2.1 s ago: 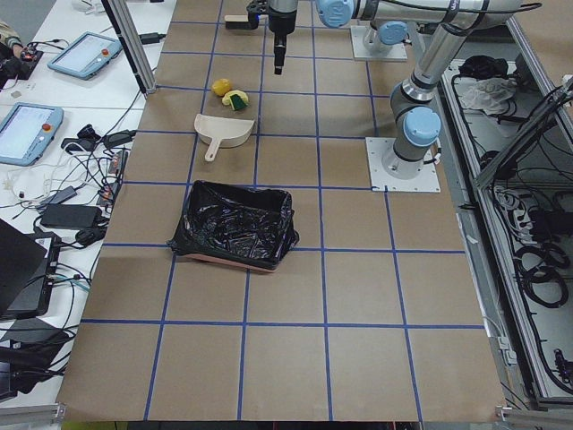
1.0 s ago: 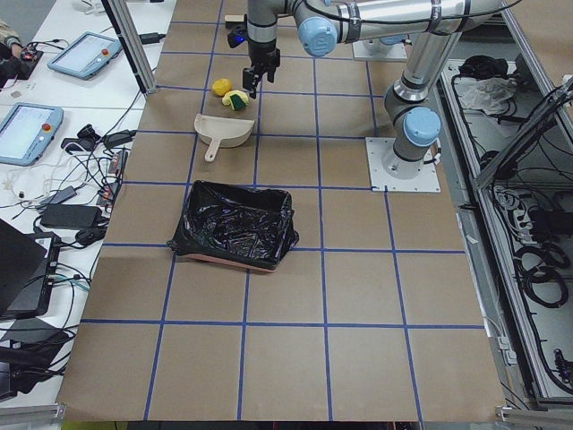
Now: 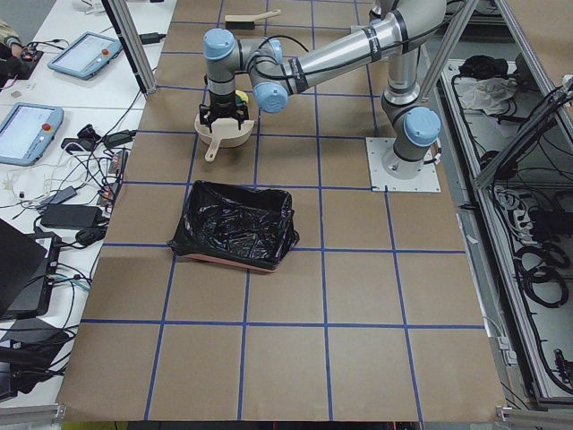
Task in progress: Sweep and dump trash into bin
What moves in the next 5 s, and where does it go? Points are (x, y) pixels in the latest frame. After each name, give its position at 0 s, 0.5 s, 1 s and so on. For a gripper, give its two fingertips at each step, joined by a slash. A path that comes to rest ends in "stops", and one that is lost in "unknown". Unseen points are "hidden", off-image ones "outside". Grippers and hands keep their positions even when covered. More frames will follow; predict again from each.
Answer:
robot's left gripper: (209, 133)/(235, 132) (204, 141)/(228, 143) (201, 143)/(224, 145) (200, 148)/(224, 148) (201, 150)/(224, 150) (202, 155)/(226, 154) (206, 156)/(223, 155) (211, 156)/(219, 155) stops
robot's right gripper: outside (264, 6)/outside (266, 12)/(265, 3) (268, 17)/(267, 7) (268, 20)/(268, 11) (268, 21)/(269, 14) (270, 22)/(270, 15) (270, 22)/(271, 17) (272, 21)/(272, 18) (269, 20)/(269, 17) (264, 31)/(264, 28)

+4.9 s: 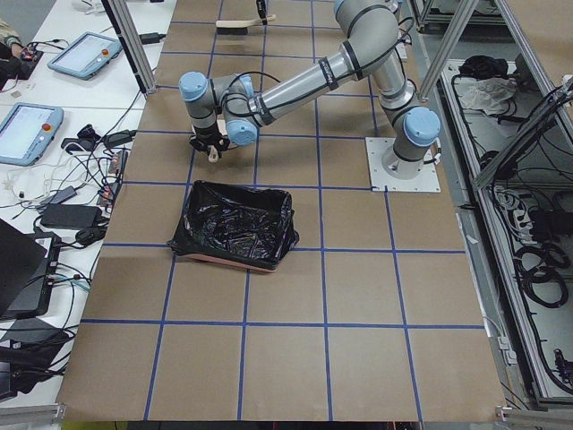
hand brush with black bristles: (242, 25) (240, 36) (239, 50) (239, 63) (238, 72) hidden hidden hidden hidden hidden hidden
robot's right gripper: (265, 26)/(265, 24) (264, 43)/(265, 40) (264, 61)/(265, 58) (263, 73)/(264, 70) (265, 79)/(266, 76) (266, 88)/(268, 85) (262, 98)/(265, 96) (262, 107)/(264, 105) (264, 115)/(266, 112) (266, 121)/(268, 119) (267, 121)/(270, 119)

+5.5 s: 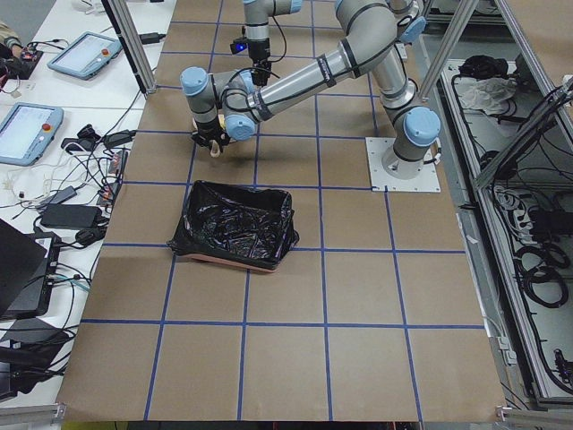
hand brush with black bristles: hidden hidden (227, 79) hidden hidden hidden hidden hidden hidden (228, 69) (232, 41)
robot's right gripper: (262, 98)/(265, 95) (252, 83)/(253, 80) (246, 87)/(247, 84) (247, 91)/(248, 88) (253, 99)/(254, 96) (260, 110)/(261, 106) (266, 119)/(267, 116) (266, 117)/(267, 114) (263, 102)/(264, 98) (256, 68)/(258, 65) (255, 27)/(256, 24)

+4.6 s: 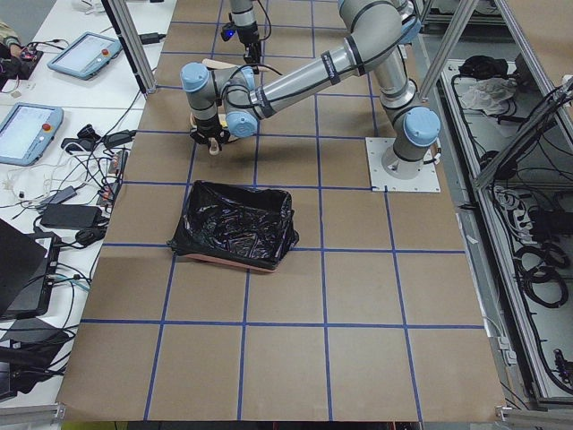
beige dustpan: (220, 125) (216, 123) (215, 127) (220, 141) (224, 155) (238, 192) (253, 226) (260, 232) stops
hand brush with black bristles: (228, 69) (232, 36) (235, 14) (237, 15) (240, 15) (240, 16) (241, 17) (242, 18) stops
yellow potato-like lump: hidden hidden (196, 119) (199, 131) (202, 143) (215, 177) (229, 209) (236, 217) (240, 220) (242, 218) (245, 216)
yellow-green sponge: (227, 123) (223, 123) (221, 123) hidden hidden hidden (253, 224) (268, 229) (273, 230) (267, 226) (262, 221)
robot's left gripper: (211, 149)/(220, 149) (210, 148)/(219, 147) (212, 155)/(222, 154) (222, 176)/(233, 174) (241, 217)/(252, 215) (255, 249)/(268, 246) (261, 268)/(274, 266) (260, 271)/(273, 269) (250, 264)/(263, 263) (242, 254)/(255, 253) (234, 249)/(247, 249)
robot's right gripper: (255, 61)/(257, 57) (256, 25)/(257, 21) (261, 16)/(261, 13) (261, 16)/(262, 13) (262, 20)/(263, 17) stops

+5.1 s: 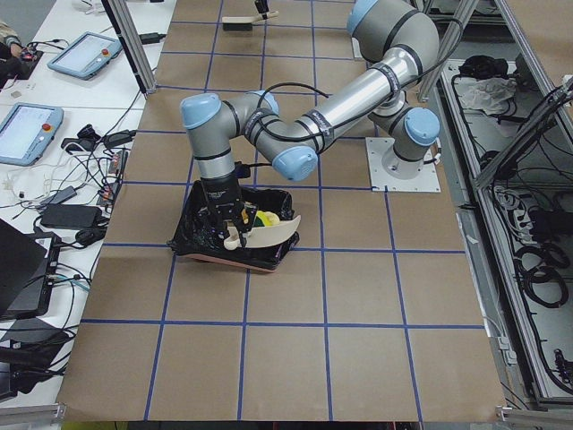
beige dustpan: (264, 232) (264, 226) (260, 212) (250, 183) (236, 159) (222, 136) (219, 131) (222, 133) (224, 135) stops
yellow-green sponge: (261, 220) (267, 218) (271, 217) (272, 222) stops
robot's left gripper: (232, 247)/(245, 246) (233, 240)/(246, 240) (228, 227)/(240, 228) (223, 201)/(235, 203) (210, 173)/(221, 175) (204, 155)/(213, 155) (205, 154)/(214, 153) (211, 157)/(220, 156) (212, 157)/(222, 157) (198, 136)/(224, 137) (214, 97)/(242, 93)
robot's right gripper: (265, 21)/(266, 15) (256, 7)/outside outside outside outside outside outside outside stops

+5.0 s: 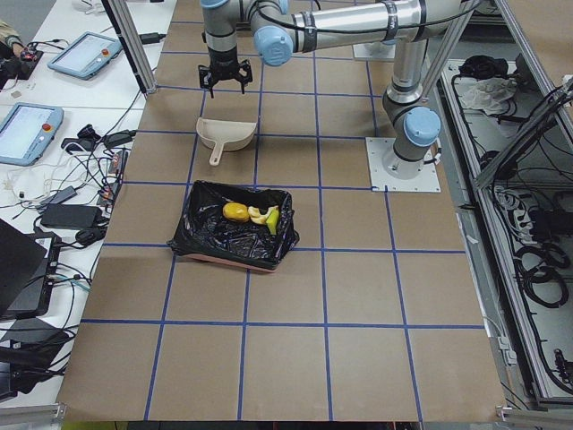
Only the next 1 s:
robot's left gripper: (213, 98)/(241, 94) (236, 71)/(256, 59) (253, 68)/(264, 51)

